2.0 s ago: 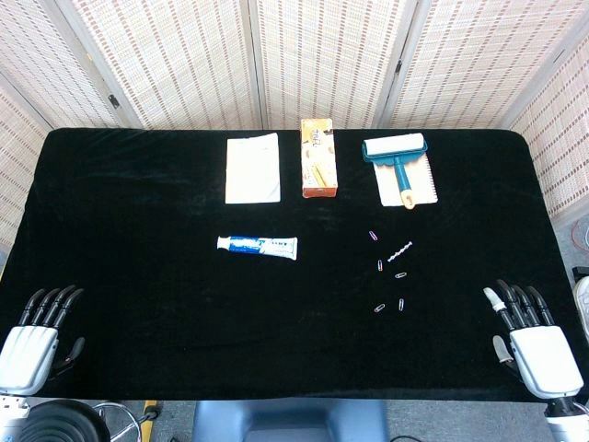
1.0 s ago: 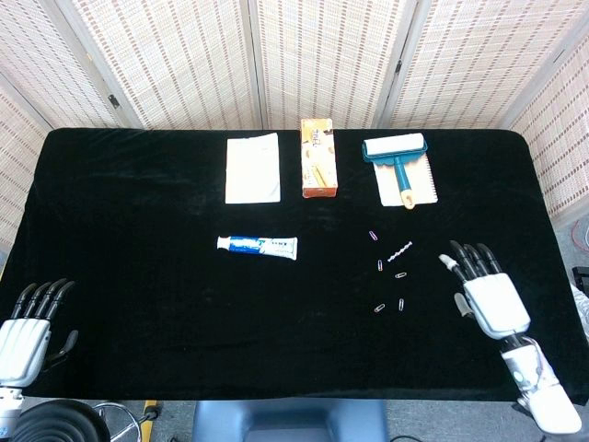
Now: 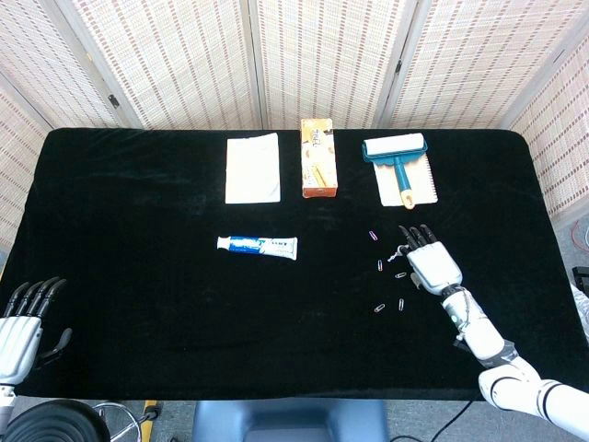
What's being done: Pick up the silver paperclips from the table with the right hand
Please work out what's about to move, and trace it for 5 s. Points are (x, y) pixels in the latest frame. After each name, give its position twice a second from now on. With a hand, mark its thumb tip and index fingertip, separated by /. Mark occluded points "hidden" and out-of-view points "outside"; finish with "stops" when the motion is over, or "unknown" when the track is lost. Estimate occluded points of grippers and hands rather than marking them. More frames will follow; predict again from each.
right robot hand: (412, 274)/(399, 250) (404, 268)/(392, 250) (398, 266)/(387, 251) (395, 263)/(388, 252) (394, 260)/(389, 253) (394, 259)/(390, 253) (398, 256)/(393, 250) (403, 252)/(399, 246) (408, 248)/(403, 242) (402, 247)/(398, 240) (387, 247)/(382, 240)

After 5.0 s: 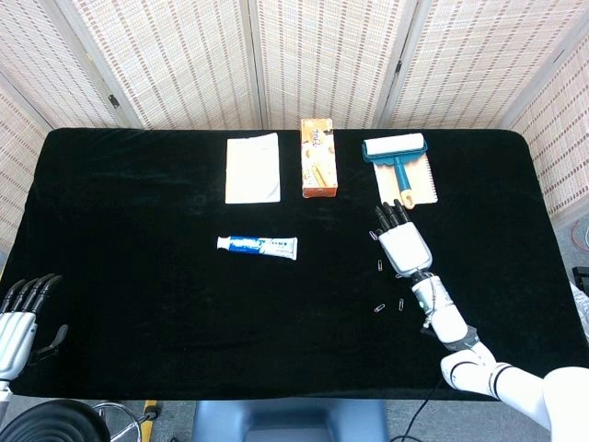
twisted silver magnetic rod: hidden hidden hidden (402, 258) (400, 264) (394, 264) (402, 264) (413, 270) stops
silver paperclip: (373, 236) (373, 236) (378, 241) (392, 252) (389, 260) (383, 261) (390, 261) (401, 268) stops
silver paperclip: (380, 265) (380, 265) (380, 265) (380, 265) (380, 265) (381, 265) (389, 265) (400, 271) stops
right robot hand: (387, 247)/(382, 240) (379, 246)/(375, 240) (387, 251)/(382, 245) (402, 264)/(397, 260) (399, 271)/(395, 267) (394, 271)/(389, 267) (402, 270)/(397, 266) (413, 276)/(409, 272) stops

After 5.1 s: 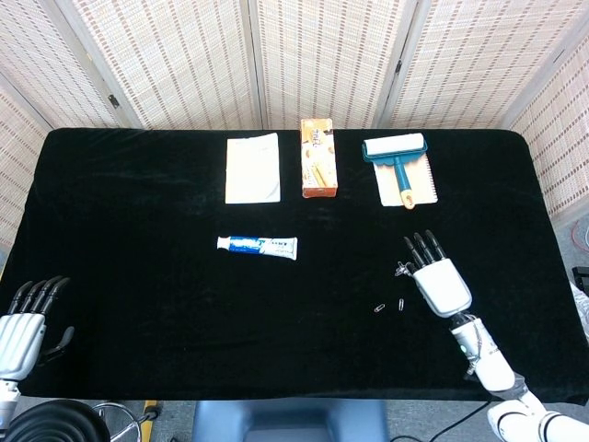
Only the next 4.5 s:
twisted silver magnetic rod: (412, 270) (406, 290) (394, 300) (391, 303) (395, 300) (407, 295) (458, 293) (485, 301) (481, 308) (474, 324)
silver paperclip: (401, 266) (394, 284) (382, 296) (380, 299) (385, 295) (396, 287) (447, 284) (475, 292) (474, 299) (476, 310)
silver paperclip: (400, 269) (393, 287) (381, 299) (378, 302) (383, 298) (394, 292) (445, 289) (472, 296) (471, 303) (470, 312)
silver paperclip: (399, 273) (392, 291) (381, 302) (378, 304) (382, 301) (393, 295) (444, 292) (471, 299) (470, 306) (470, 315)
silver paperclip: (379, 308) (379, 308) (379, 308) (380, 307) (385, 303) (397, 296) (448, 292) (475, 299) (473, 306) (472, 314)
left robot hand: (72, 327)/(69, 278) (73, 328)/(70, 279) (71, 327)/(68, 278) (71, 327)/(68, 278) (70, 327)/(68, 278) (72, 327)/(70, 278) (77, 328)/(77, 279) (81, 329)/(81, 281) stops
right robot hand: (415, 275)/(411, 271) (410, 296)/(405, 289) (398, 306)/(393, 300) (394, 308)/(390, 303) (399, 306)/(395, 300) (413, 301)/(409, 294) (467, 302)/(462, 292) (493, 309)/(489, 299) (494, 314)/(486, 290) (498, 325)/(488, 273)

